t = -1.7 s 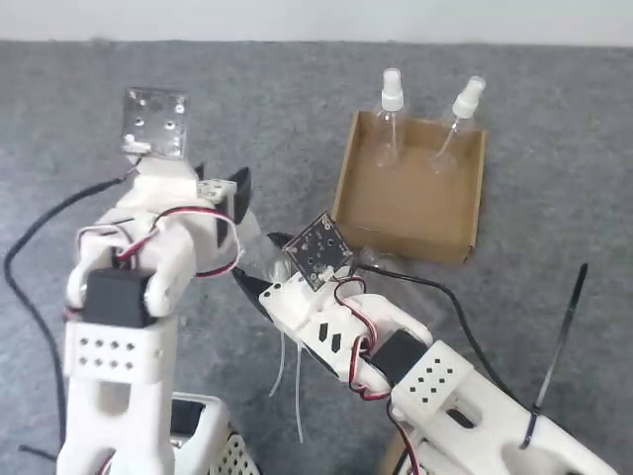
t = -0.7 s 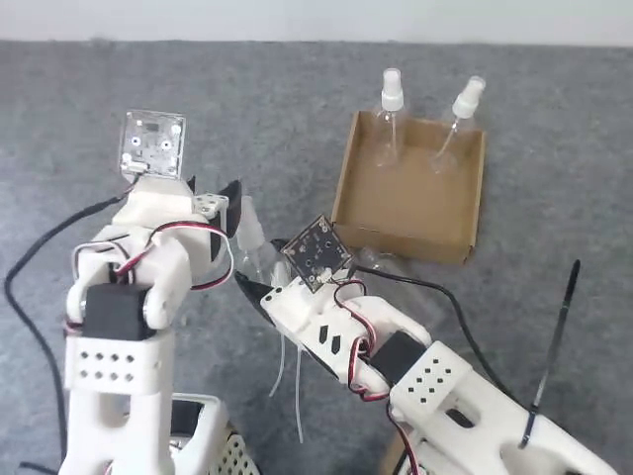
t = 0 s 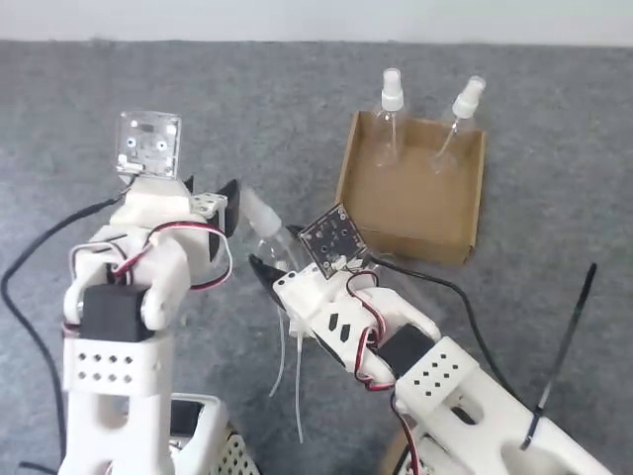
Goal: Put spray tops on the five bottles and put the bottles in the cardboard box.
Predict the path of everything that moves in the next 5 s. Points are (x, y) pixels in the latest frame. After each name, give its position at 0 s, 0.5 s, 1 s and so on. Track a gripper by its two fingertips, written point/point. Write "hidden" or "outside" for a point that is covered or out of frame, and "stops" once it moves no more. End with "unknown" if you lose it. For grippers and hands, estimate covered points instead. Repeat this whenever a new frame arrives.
clear bottle with white spray top: (278, 243) (295, 203) (304, 169) (286, 170) (290, 180) (328, 165) (370, 156) stops
left gripper: (192, 176)/(236, 179) (194, 194)/(245, 199) (206, 212)/(264, 223) (249, 225)/(310, 257) (245, 221)/(306, 253) (246, 226)/(312, 250) stops
right gripper: (249, 255)/(287, 227) (268, 212)/(311, 188) (279, 176)/(326, 154) (259, 175)/(306, 151) (264, 190)/(310, 164) (305, 169)/(350, 148) (352, 149)/(391, 138) (357, 148)/(396, 138) (351, 150)/(391, 142) stops

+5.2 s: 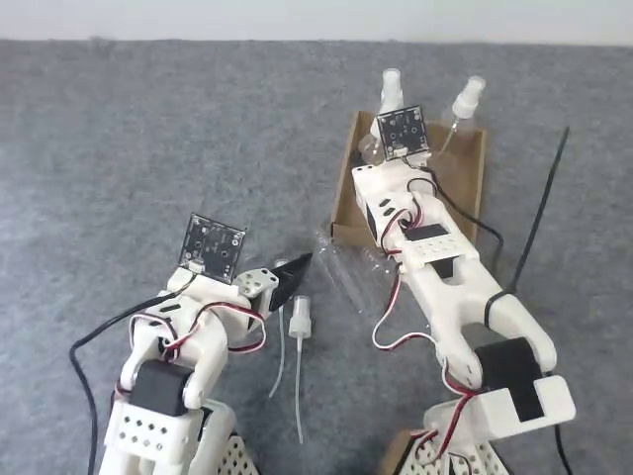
clear bottle with white spray top: (373, 155) (373, 155) (377, 158) (381, 161) (386, 164) stops
clear plastic bottle: (400, 286) (400, 286) (400, 286) (400, 286) (400, 286) (400, 286) hidden hidden (400, 286) (396, 286) (374, 289)
clear plastic bottle: (345, 274) (345, 274) (345, 274) (345, 274) (345, 274) (345, 274) (345, 274) (345, 274) (344, 274) (341, 275) (326, 280)
right gripper: (352, 150)/(392, 143) (352, 150)/(393, 143) (353, 149)/(399, 142) (353, 148)/(405, 140) (354, 147)/(411, 139) (358, 117)/(419, 107) (359, 213)/(412, 192) (364, 283)/(409, 254) (374, 301)/(413, 272) (380, 302)/(413, 278) (366, 307)/(394, 283)

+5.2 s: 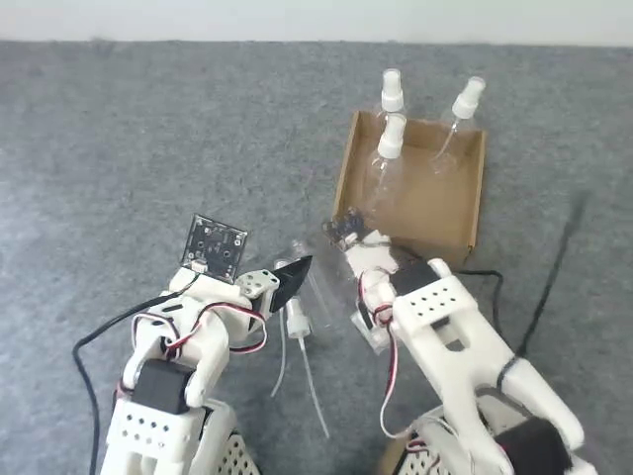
clear plastic bottle: (362, 290) (364, 290) (362, 287) (511, 259) (571, 266) (559, 279) stops
left gripper: (247, 232)/(313, 255) (247, 232)/(313, 255) (247, 232)/(313, 255) (246, 232)/(313, 254) (246, 232)/(313, 254) (246, 232)/(313, 254) (246, 232)/(313, 255) (237, 231)/(303, 252) (223, 230)/(293, 243) (208, 230)/(283, 233) (229, 245)/(287, 251)
right gripper: (357, 310)/(382, 285) (358, 309)/(382, 287) (362, 315)/(388, 290) (504, 292)/(536, 275) (556, 301)/(590, 286) (545, 309)/(579, 292) (545, 311)/(579, 295) (543, 312)/(579, 295) (545, 310)/(579, 294) stops

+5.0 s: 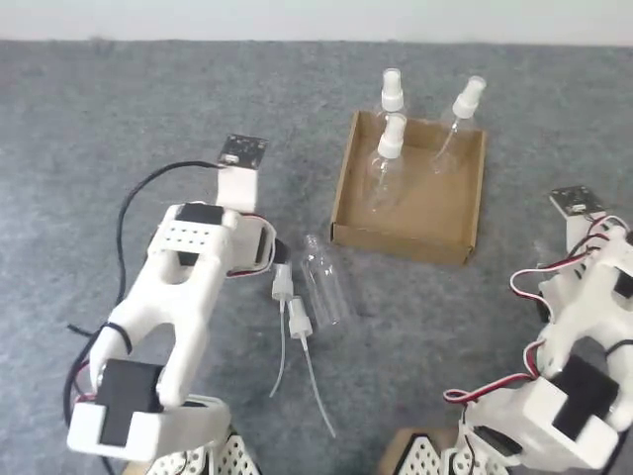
clear plastic bottle: (558, 280) (558, 280) (558, 280) (558, 280) (557, 280) (553, 282) (536, 294) hidden hidden hidden hidden
white spray top with tube: (281, 325) (281, 325) (265, 328) (245, 324) (238, 309) (237, 315) stops
left gripper: (229, 245)/(287, 251) (253, 258)/(297, 266) (265, 268)/(289, 273) (262, 269)/(280, 273) (257, 255)/(275, 259) (254, 261)/(273, 265) stops
right gripper: (543, 305)/(578, 290) (543, 305)/(578, 290) (543, 305)/(578, 290) (543, 305)/(578, 290) (544, 300)/(579, 285) (545, 278)/(579, 266) (532, 283)/(565, 271) (506, 276)/(539, 266) (515, 282)/(549, 273) (533, 293)/(568, 282) (538, 294)/(573, 284)

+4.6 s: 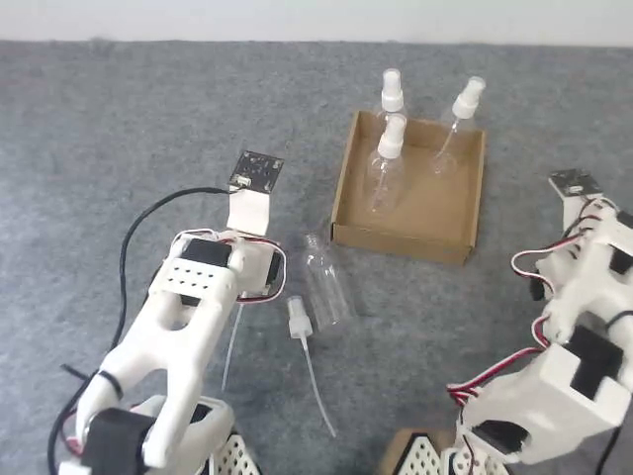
white spray top with tube: (236, 318) (240, 317) (244, 316) (240, 316) (236, 315) (233, 314) (230, 313) (227, 311) (225, 310) (215, 304) (175, 260)
left gripper: (253, 265)/(274, 269) (250, 265)/(272, 269) (248, 265)/(269, 269) (247, 266)/(269, 270) (247, 267)/(268, 271) (244, 264)/(266, 268) (241, 262)/(263, 266) (239, 260)/(261, 264) (236, 258)/(258, 262) (224, 249)/(246, 252) (166, 185)/(192, 184)
right gripper: (536, 295)/(572, 284) (538, 294)/(573, 284) (541, 293)/(575, 283) (541, 293)/(576, 283) (541, 293)/(576, 283) (541, 291)/(575, 281) (540, 290)/(574, 279) (539, 284)/(573, 273) (533, 262)/(570, 250) (502, 236)/(541, 224) (344, 239)/(382, 217)

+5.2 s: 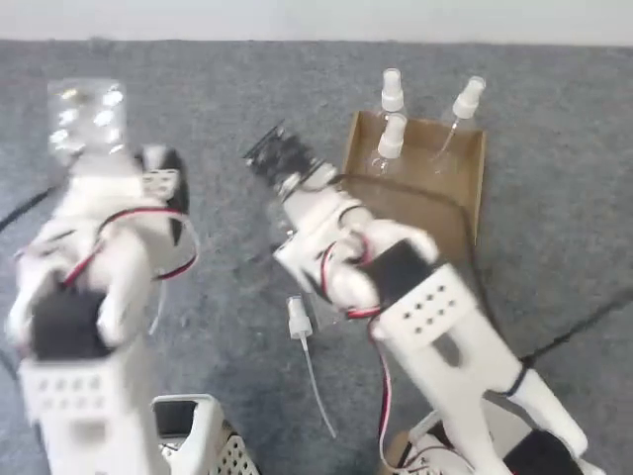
clear plastic bottle: (297, 240) (253, 282) (250, 281) (250, 283) (254, 284) (259, 273) (258, 269) (257, 264) stops
white spray top with tube: (158, 237) (155, 183) (171, 174) (192, 181) (219, 201) (247, 221) (249, 228) (251, 235) (253, 238) stops
left gripper: (141, 152)/(170, 149) (105, 105)/(135, 93) (115, 97)/(142, 84) (143, 108)/(169, 96) (185, 134)/(212, 126) (219, 158)/(248, 157) (206, 158)/(241, 158) (192, 158)/(234, 159) (187, 157)/(231, 159) stops
right gripper: (276, 251)/(312, 223) (239, 292)/(270, 257) (228, 288)/(259, 249) (226, 290)/(256, 248) (230, 288)/(260, 247) (232, 267)/(264, 226) (232, 263)/(266, 226) (231, 259)/(267, 225) (231, 259)/(269, 226) stops

